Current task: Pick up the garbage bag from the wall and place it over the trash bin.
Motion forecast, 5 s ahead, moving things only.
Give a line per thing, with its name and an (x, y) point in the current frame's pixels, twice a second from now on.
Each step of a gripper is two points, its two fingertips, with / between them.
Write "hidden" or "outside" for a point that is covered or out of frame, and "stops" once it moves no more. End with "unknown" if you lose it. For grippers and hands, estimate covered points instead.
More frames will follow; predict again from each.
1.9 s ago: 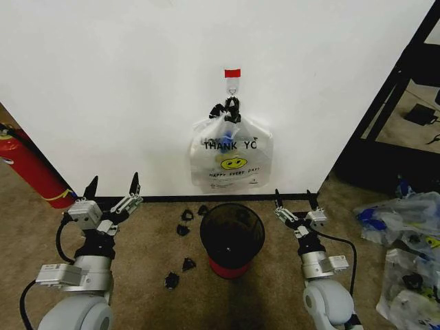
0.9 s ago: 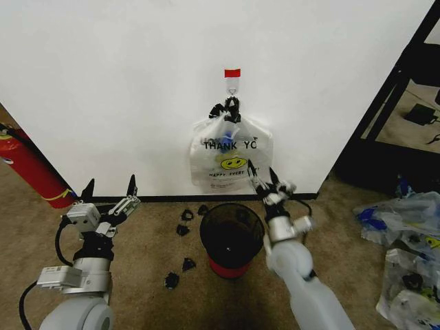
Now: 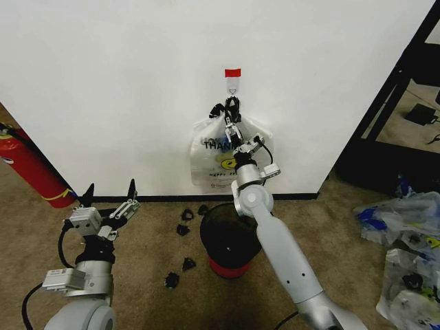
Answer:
clear plastic bag with blue tape: (232, 151) (232, 151) (232, 151) (233, 152) (234, 148) (238, 151) (239, 154) (240, 157) (241, 159) (240, 156) (240, 152)
robot's left gripper: (94, 185)/(131, 180) (96, 186)/(132, 181) (100, 187)/(135, 182) (98, 186)/(134, 181) (100, 184)/(137, 180) (98, 183)/(136, 179) (97, 181)/(135, 178) (98, 180)/(136, 177) (109, 182)/(145, 180) (164, 170)/(195, 181) (200, 154)/(224, 168)
robot's right gripper: (235, 126)/(227, 113) (232, 119)/(227, 112) (234, 115)/(233, 113) (236, 128)/(236, 128) (244, 163)/(244, 163) (248, 185)/(248, 185) (252, 202)/(252, 202) (252, 215)/(252, 214) (248, 220)/(248, 220) (252, 171)/(252, 171) (256, 187)/(256, 187)

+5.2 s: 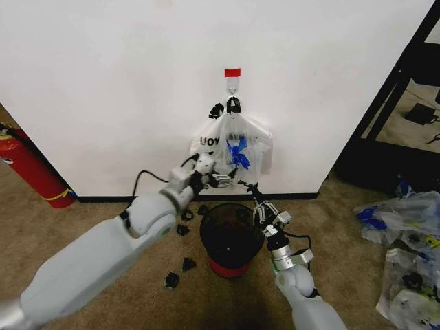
clear plastic bag with blue tape: (240, 151) (239, 151) (238, 151) (235, 152) (234, 153) (232, 153) (229, 151) (231, 151) (235, 152) (237, 152) (239, 151)
robot's left gripper: (210, 153)/(233, 167) (221, 151)/(238, 168) (218, 152)/(227, 164) (215, 147)/(224, 156) (205, 153)/(218, 164) (198, 152)/(212, 163) (202, 161)/(204, 163) (208, 158)/(208, 158) (217, 156)/(217, 156) (219, 159)/(219, 159) (222, 158)/(222, 158)
robot's right gripper: (255, 189)/(254, 189) (250, 190)/(250, 190) (252, 186)/(252, 186) (254, 188)/(254, 188) (255, 188)/(255, 188) (252, 187)/(252, 187) (252, 187)/(252, 187) (252, 189)/(252, 189) (269, 202)/(262, 210) (273, 152)/(254, 162) (249, 148)/(238, 159)

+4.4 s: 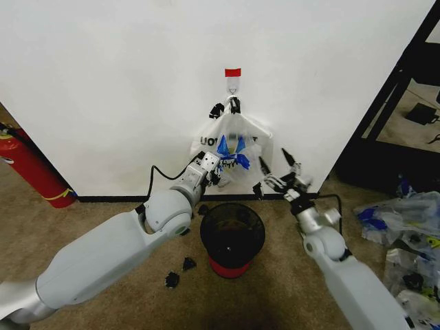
clear plastic bag with blue tape: (237, 152) (239, 151) (240, 151) (243, 151) (237, 158) (226, 166) (223, 178) (220, 191) (217, 205) (220, 208) (221, 213)
robot's left gripper: (218, 159)/(218, 159) (222, 158)/(222, 158) (226, 157)/(227, 157) (225, 156)/(225, 156) (207, 164)/(207, 164) (191, 182)/(191, 182) (184, 188)/(184, 188) (174, 184)/(174, 185) (172, 194)/(172, 194) (175, 194)/(175, 195) (181, 199)/(181, 199)
robot's right gripper: (280, 151)/(261, 159) (251, 147)/(238, 160) (251, 159)/(248, 163) (258, 155)/(258, 155) (267, 179)/(267, 179) (253, 194)/(253, 194) (255, 208)/(255, 208) (252, 208)/(252, 209) (250, 223)/(250, 223) (259, 200)/(259, 200) (253, 211)/(253, 211)

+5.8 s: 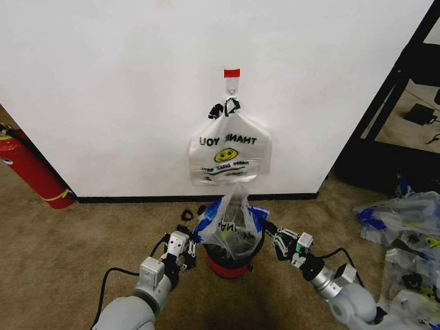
clear plastic bag with blue tape: (230, 224) (233, 232) (235, 239) (236, 245) (235, 248) (234, 248) (232, 249) stops
robot's left gripper: (196, 230)/(196, 230) (192, 236)/(192, 237) (186, 248)/(186, 248) (191, 258)/(191, 258) (185, 258)/(185, 258) (188, 254)/(195, 258) (169, 260)/(188, 275) (160, 243)/(184, 257) (161, 259)/(187, 267) (192, 261)/(217, 277) (178, 217)/(204, 229)
robot's right gripper: (261, 221)/(261, 221) (257, 233)/(257, 233) (274, 257)/(274, 257) (279, 261)/(279, 261) (276, 244)/(276, 244) (282, 242)/(277, 246) (301, 241)/(288, 258) (292, 234)/(275, 257) (287, 238)/(271, 262) (288, 242)/(271, 266) (287, 237)/(270, 261)

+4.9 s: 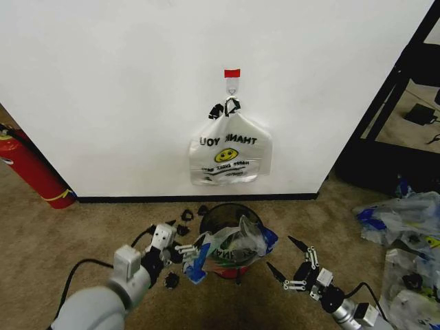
clear plastic bag with blue tape: (230, 250) (230, 250) (230, 250) (231, 252) (242, 248) (254, 243) (257, 252) (253, 265) (250, 272) stops
black mesh trash bin with red base: (232, 239) (232, 239) (232, 239) (233, 240) (233, 238) (233, 234) (233, 241) (232, 250) (232, 256) stops
robot's left gripper: (176, 223)/(203, 236) (197, 201)/(219, 211) (211, 199)/(230, 212) (225, 204)/(235, 212) (225, 205)/(226, 206) (207, 215)/(208, 215) (207, 226)/(208, 226) (205, 234)/(213, 233) (199, 215)/(223, 220) (220, 227)/(247, 242) (239, 240)/(257, 251)
robot's right gripper: (288, 239)/(271, 263) (285, 232)/(268, 260) (283, 240)/(266, 272) (281, 247)/(264, 279) (279, 248)/(262, 281) (286, 233)/(266, 260) (293, 220)/(271, 242) (293, 221)/(272, 244) (300, 227)/(278, 247) (320, 223)/(293, 232) (318, 224)/(290, 234)

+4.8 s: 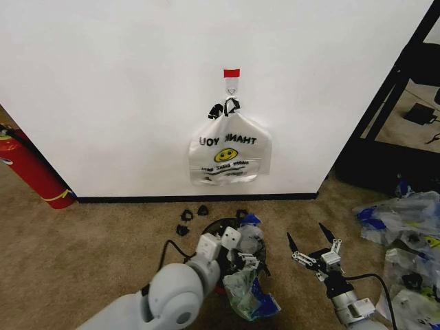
clear plastic bag with blue tape: (250, 272) (247, 266) (245, 261) (240, 256) (238, 256) (239, 255) (242, 253) (247, 235) (245, 225) (242, 223) (241, 217)
black mesh trash bin with red base: (232, 256) (232, 256) (232, 256) (232, 256) (232, 256) (232, 256) (233, 255) (244, 240) (245, 234) (249, 232) (250, 226)
robot's left gripper: (235, 237)/(259, 251) (236, 237)/(245, 242) (226, 237)/(226, 237) (214, 239)/(214, 240) (214, 245)/(214, 245) (214, 244)/(214, 244) (216, 243)/(217, 243) (214, 232)/(214, 232) (200, 226)/(200, 226) (182, 220)/(182, 220) (196, 220)/(200, 223)
robot's right gripper: (318, 224)/(290, 234) (313, 225)/(287, 235) (302, 226)/(278, 237) (281, 236)/(260, 244) (264, 245)/(243, 249) (258, 250)/(244, 252) (259, 241)/(256, 241) (271, 222)/(271, 222) (272, 213)/(272, 213) (277, 211)/(277, 211) (273, 206)/(273, 206)

